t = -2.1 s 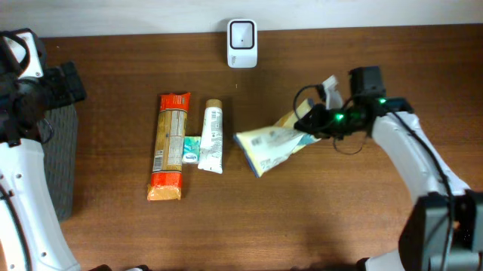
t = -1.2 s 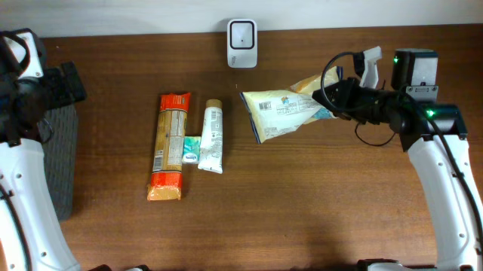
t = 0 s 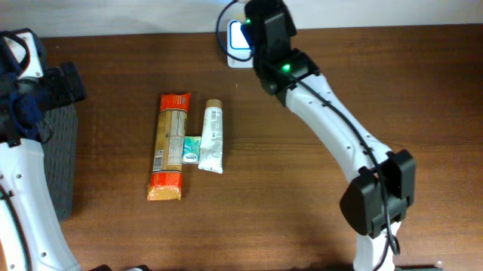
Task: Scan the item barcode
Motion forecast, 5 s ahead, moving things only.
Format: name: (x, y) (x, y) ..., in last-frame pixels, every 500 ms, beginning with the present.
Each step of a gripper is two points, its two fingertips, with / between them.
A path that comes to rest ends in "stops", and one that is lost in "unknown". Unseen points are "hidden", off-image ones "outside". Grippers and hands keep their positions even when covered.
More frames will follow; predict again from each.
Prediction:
pale yellow snack bag: hidden (257, 14) (266, 12) (274, 17) (276, 13) (269, 11) (281, 29) (329, 76) (366, 122) (383, 149) (389, 152)
robot's right gripper: (266, 4)/(266, 4) outside outside outside outside outside (256, 12)/(256, 12) (326, 26)/(326, 26) (383, 96)/(383, 96) (392, 109)/(419, 129) (353, 82)/(381, 96)

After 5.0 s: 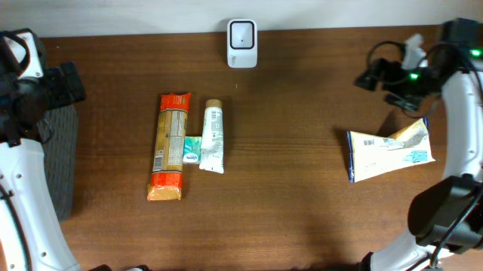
white tube with gold cap: (212, 137) (212, 137) (212, 137) (212, 137) (213, 141) (228, 140) (244, 140) (247, 137) (247, 138) (249, 131) (258, 109)
robot's right gripper: (353, 82)/(381, 96) (250, 108)/(269, 109) (212, 141)/(222, 141) (213, 141)/(220, 141) (216, 145)/(216, 145) (263, 131)/(264, 131) (235, 150)/(255, 138) (236, 139)/(264, 132) (240, 148)/(256, 145) (247, 142)/(248, 142) (258, 118)/(258, 118)

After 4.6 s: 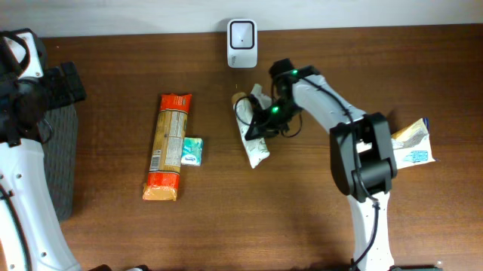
white tube with gold cap: (250, 130) (260, 104) (270, 78) (280, 52) (271, 26) (254, 29) (257, 36) (256, 40) (252, 49) (266, 68) (302, 103)
robot's right gripper: (249, 138)/(249, 138) (262, 110)/(262, 110) (263, 101)/(263, 101) (276, 67)/(276, 67) (266, 30)/(266, 30) (270, 40)/(270, 40) (269, 45)/(269, 45) (269, 50)/(269, 49) (263, 52)/(263, 52) (266, 60)/(266, 59) (301, 116)/(302, 116)

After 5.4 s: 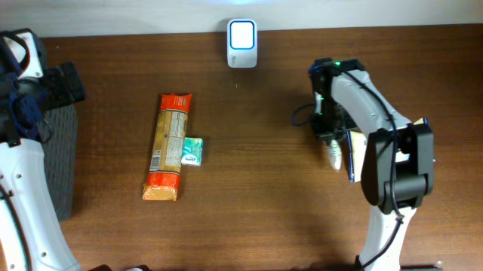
pale yellow snack bag: (389, 152) (395, 152) (401, 153) stops
white tube with gold cap: (331, 135) (349, 142) (331, 139) stops
robot's right gripper: (332, 143)/(332, 143) (340, 147)/(361, 144) (288, 124)/(314, 121) (217, 142)/(236, 139) (215, 153)/(229, 151) (200, 153)/(209, 152) (199, 158)/(209, 157) (199, 158)/(208, 157) (197, 159)/(207, 157) (197, 159)/(207, 157) (192, 151)/(201, 150)

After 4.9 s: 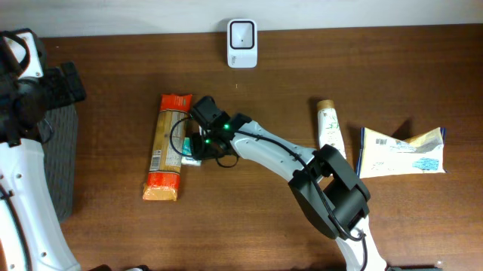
small teal tissue pack: (192, 151) (192, 151) (233, 149) hidden hidden (255, 157) (254, 158) (253, 160) (251, 161) (255, 161) (256, 161)
robot's right gripper: (192, 153)/(202, 152) (198, 154)/(198, 154) (234, 151)/(234, 151) (275, 141)/(275, 141) (268, 150)/(271, 147) (251, 162)/(261, 154) (241, 161)/(253, 153) (253, 145)/(264, 143) (248, 160)/(256, 158) (264, 140)/(276, 138) (261, 163)/(268, 162)

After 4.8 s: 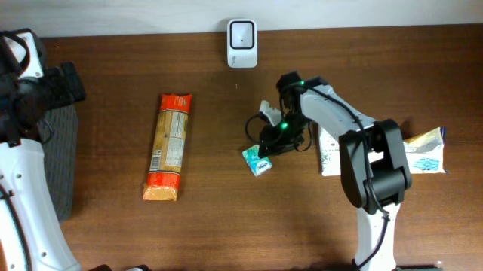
small teal tissue pack: (257, 160) (255, 161) (258, 118) (277, 90) (283, 56) (259, 30) (241, 9) hidden hidden hidden hidden
robot's right gripper: (260, 157)/(271, 155) (261, 164)/(262, 164) (265, 123)/(265, 123) (282, 98)/(282, 98) (289, 63)/(289, 63) (257, 48)/(257, 48) (248, 18)/(248, 18) (251, 32)/(251, 31) (253, 32)/(253, 31) (246, 33)/(246, 33) (245, 31)/(245, 30)

